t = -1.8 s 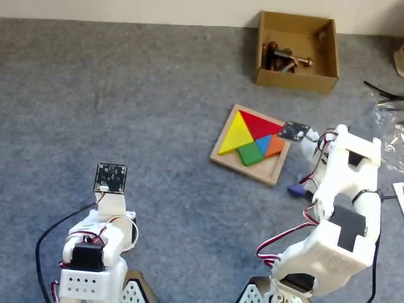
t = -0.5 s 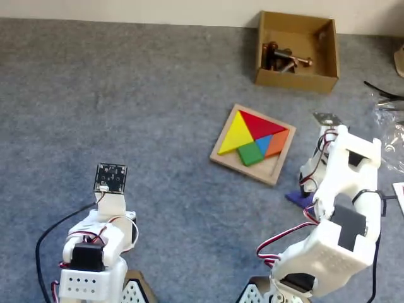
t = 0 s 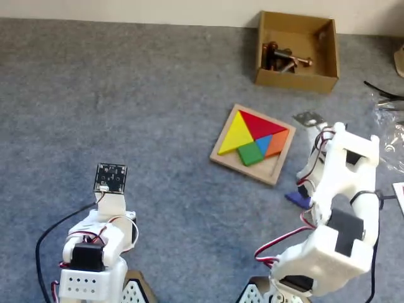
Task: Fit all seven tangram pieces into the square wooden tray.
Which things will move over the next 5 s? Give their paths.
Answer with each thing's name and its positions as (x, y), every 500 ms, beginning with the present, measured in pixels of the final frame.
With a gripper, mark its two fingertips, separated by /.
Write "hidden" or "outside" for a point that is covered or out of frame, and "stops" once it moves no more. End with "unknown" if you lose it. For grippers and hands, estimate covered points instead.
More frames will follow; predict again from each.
purple triangle piece: (304, 201) (303, 202) (303, 204) hidden hidden (304, 218) stops
right gripper: (304, 194)/(318, 193) (300, 201)/(313, 195) (298, 207)/(309, 198) (299, 214)/(310, 204) (300, 216)/(312, 207) (302, 213)/(316, 208) (305, 209)/(320, 206) (314, 209)/(329, 202) (311, 205)/(329, 202) (301, 210)/(322, 214) (298, 220)/(319, 226)

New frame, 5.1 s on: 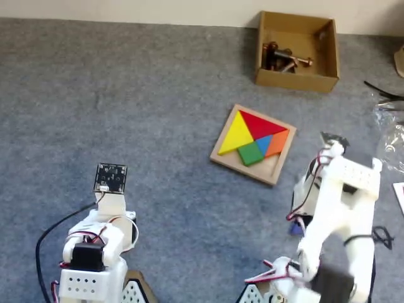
right gripper: (297, 222)/(319, 228) (296, 221)/(318, 225) (295, 220)/(318, 225) (291, 221)/(314, 225) (292, 215)/(314, 223) (293, 214)/(314, 225) (295, 215)/(315, 226) (295, 218)/(315, 228) (296, 218)/(316, 229) (297, 213)/(318, 223) (299, 211)/(318, 222)

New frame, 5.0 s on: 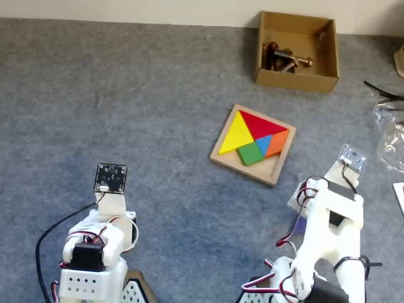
purple triangle piece: (306, 220) (306, 220) (306, 220) (305, 220) (302, 218) (294, 214) (291, 214) (292, 213) (293, 204) (284, 191) (269, 174)
right gripper: (299, 211)/(318, 222) (298, 213)/(317, 223) (297, 214)/(316, 224) (297, 215)/(314, 224) (295, 214)/(310, 222) (288, 210)/(303, 217) (285, 210)/(301, 217) (286, 209)/(301, 216) (287, 199)/(302, 207) (278, 187)/(292, 195) (264, 169)/(277, 179)

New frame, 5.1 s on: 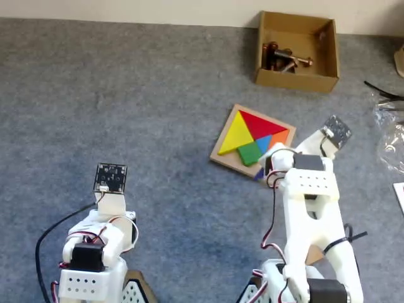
purple triangle piece: (266, 170) (262, 164) (260, 163) (262, 165) (263, 160) (263, 160) (262, 164) (261, 164) (261, 164) (260, 169) (261, 170)
right gripper: (261, 165)/(274, 175) (258, 158)/(269, 170) (257, 157)/(266, 170) (259, 158)/(266, 172) (261, 154)/(268, 168) (261, 153)/(268, 167) (259, 157)/(267, 171) (258, 157)/(266, 171) (258, 157)/(268, 173) (256, 158)/(272, 179) (259, 164)/(279, 179)

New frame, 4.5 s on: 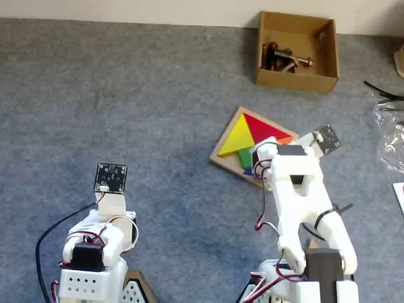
right gripper: (256, 158)/(272, 179) (259, 164)/(279, 179) (262, 169)/(286, 179) (275, 174)/(300, 178) (288, 175)/(306, 177) (277, 180)/(289, 177) (264, 186)/(273, 182) (254, 190)/(259, 186) stops

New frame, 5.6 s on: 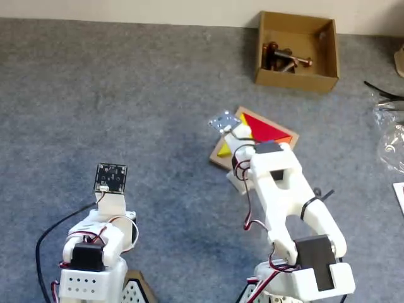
right gripper: (251, 186)/(256, 182) (254, 181)/(259, 178) (260, 178)/(265, 175) (267, 181)/(272, 178) (293, 194)/(299, 194) (299, 225)/(311, 228) (299, 245)/(317, 251) (305, 249)/(325, 258) (305, 251)/(325, 262) (303, 251)/(323, 265) (304, 253)/(324, 265)

